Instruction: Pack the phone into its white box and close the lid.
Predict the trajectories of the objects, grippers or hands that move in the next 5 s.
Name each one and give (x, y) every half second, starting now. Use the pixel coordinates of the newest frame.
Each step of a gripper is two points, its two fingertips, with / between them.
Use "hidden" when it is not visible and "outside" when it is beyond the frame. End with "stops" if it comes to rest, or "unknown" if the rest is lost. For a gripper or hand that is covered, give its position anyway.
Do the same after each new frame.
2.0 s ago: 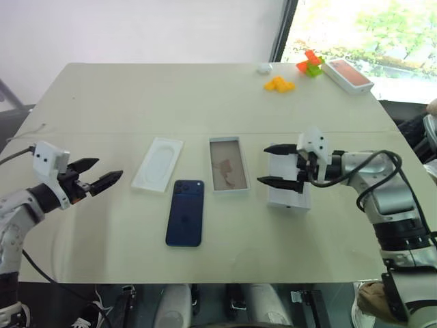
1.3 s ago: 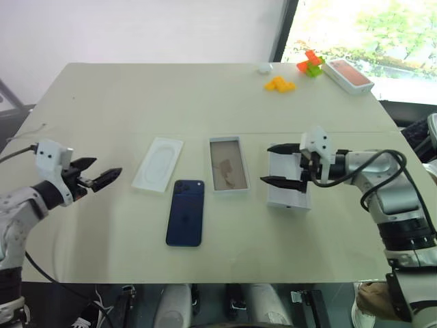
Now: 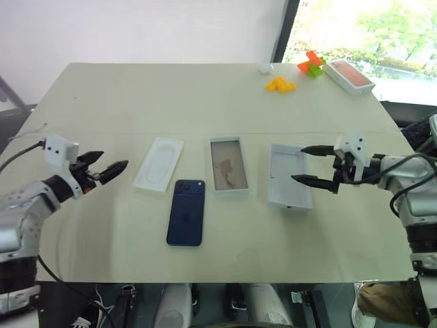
white tray insert: (158, 165) (158, 165) (161, 164) (163, 164) (172, 162) (196, 156) (219, 150) (220, 157) (224, 161) (227, 165) (229, 165)
left gripper: (104, 152)/(128, 161) (127, 155)/(149, 158) (142, 162)/(159, 159) (151, 169)/(158, 160) (161, 169)/(164, 158) (184, 161)/(186, 153) (207, 153)/(208, 148) (208, 160)/(209, 154) (211, 165)/(216, 156) (211, 171)/(227, 152) (204, 158)/(225, 155)
right gripper: (300, 150)/(291, 176) (275, 142)/(266, 171) (260, 140)/(252, 171) (253, 141)/(244, 173) (250, 141)/(241, 173) (262, 142)/(252, 171) (274, 143)/(264, 169) (274, 143)/(263, 169) (273, 143)/(263, 169) (273, 143)/(263, 169) (264, 137)/(253, 163)

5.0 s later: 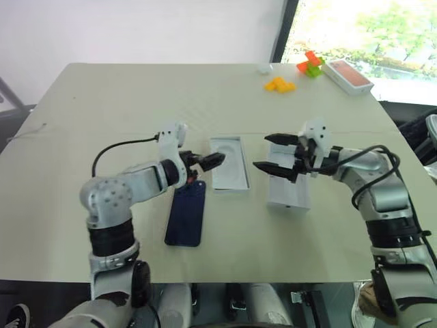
left gripper: (204, 158)/(225, 155) (168, 165)/(186, 183) (165, 159)/(183, 180) (163, 156)/(181, 176) (162, 155)/(181, 174) (161, 154)/(180, 173) (160, 153)/(180, 172) (160, 156)/(179, 173) (154, 183)/(167, 190) (147, 209)/(155, 207) (165, 216)/(173, 210)
right gripper: (264, 137)/(253, 163) (232, 149)/(229, 156) (223, 161)/(222, 164) (220, 162)/(220, 164) (218, 168)/(217, 170) (222, 172)/(221, 174) (224, 175)/(224, 178) (225, 175)/(224, 177) (221, 188)/(221, 190) (218, 201)/(218, 203) (217, 207)/(217, 209)

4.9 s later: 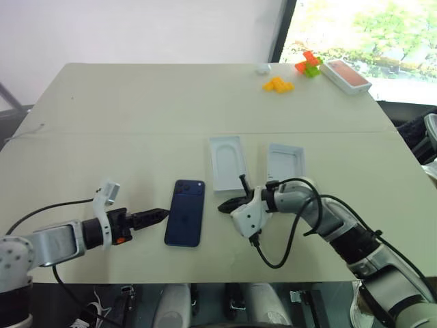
dark blue phone: (187, 213) (187, 213) (185, 214) (187, 212) (197, 207) (204, 206) (208, 206) (203, 206) (199, 206) (197, 207) (190, 209)
left gripper: (163, 217)/(170, 212) (171, 210)/(184, 203) (171, 210)/(184, 202) (173, 205)/(183, 198) (191, 208)/(196, 203) (194, 211)/(199, 207) (194, 210)/(199, 207) (197, 212)/(205, 208) (195, 211)/(203, 207) (191, 210)/(199, 206) (188, 212)/(197, 207)
right gripper: (218, 207)/(218, 209) (212, 206)/(212, 208) (205, 206)/(206, 208) (205, 203)/(205, 205) (202, 203)/(202, 205) (203, 202)/(204, 204) (211, 200)/(211, 202) (206, 200)/(207, 202) (202, 199)/(203, 201) (198, 197)/(199, 200) (191, 198)/(191, 200)

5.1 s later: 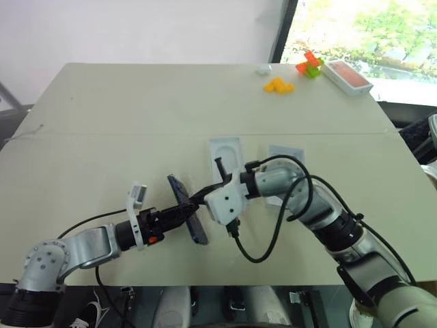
white tray insert: (228, 165) (228, 165) (228, 165) (227, 165) (225, 164) (224, 164) (224, 164) (226, 170) (229, 182) (228, 184) (231, 186)
dark blue phone: (188, 210) (193, 217) (198, 210) (183, 199) (167, 187) (156, 179) (158, 182) (160, 179) (161, 176) (165, 174) (177, 169)
white box base: (228, 167) (228, 167) (228, 167) (227, 166) (225, 166) (224, 166) (224, 166) (226, 171) (229, 183) (228, 186) (231, 187)
left gripper: (187, 213)/(197, 207) (186, 219)/(193, 213) (189, 217)/(193, 212) (174, 206)/(178, 202) (159, 196)/(163, 191) (147, 189)/(151, 184) (150, 191)/(154, 187) (152, 188)/(156, 184) (154, 187)/(157, 182) (157, 183)/(160, 178) (167, 178)/(171, 173)
right gripper: (189, 198)/(190, 200) (189, 195)/(190, 197) (193, 193)/(193, 195) (205, 187)/(206, 199) (217, 181)/(219, 204) (227, 178)/(227, 209) (224, 182)/(223, 204) (225, 189)/(224, 203) (227, 202)/(225, 213) (224, 204)/(222, 218) (223, 169)/(220, 198)

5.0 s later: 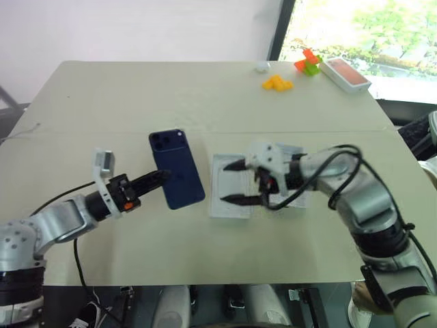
dark blue phone: (177, 169) (212, 181) (220, 180) (225, 185) (229, 187) stops
left gripper: (167, 178)/(171, 173) (202, 187)/(206, 183) (209, 185)/(214, 181) (214, 188)/(220, 183) (214, 188)/(227, 178) (211, 186)/(220, 180) (210, 185)/(216, 181) (215, 190)/(219, 186) (204, 176)/(209, 172) (184, 161)/(195, 169) (170, 148)/(185, 167)
right gripper: (223, 169)/(220, 198) (254, 159)/(250, 191) (258, 162)/(253, 196) (255, 163)/(251, 197) (253, 162)/(249, 195) (251, 159)/(246, 192) (247, 159)/(243, 188) (235, 181)/(233, 189) (248, 152)/(241, 164) (262, 147)/(250, 165) (268, 150)/(257, 167)

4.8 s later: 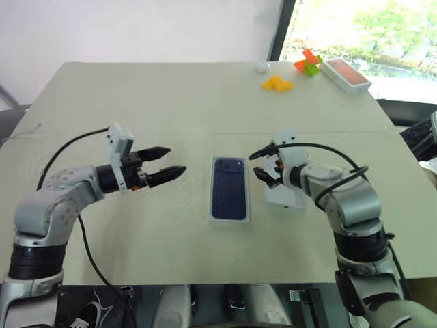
white box lid: (287, 176) (289, 168) (264, 150) (228, 131) (229, 134) (217, 133) (199, 133) (197, 170) (197, 176) stops
left gripper: (171, 149)/(186, 167) (167, 147)/(184, 166) (162, 144)/(179, 164) (148, 137)/(167, 153) (143, 134)/(163, 148) (146, 136)/(165, 150) (147, 137)/(167, 150) (148, 138)/(167, 151) (149, 144)/(167, 157) (152, 154)/(170, 168) (170, 167)/(182, 177)
right gripper: (266, 148)/(253, 168) (270, 154)/(263, 165) (249, 147)/(246, 148) (218, 127)/(214, 124) (220, 126)/(215, 123) (208, 125)/(203, 122) (188, 123)/(183, 120) (186, 157)/(182, 154) (190, 160)/(186, 157) (193, 160)/(189, 157) (195, 162)/(191, 158)

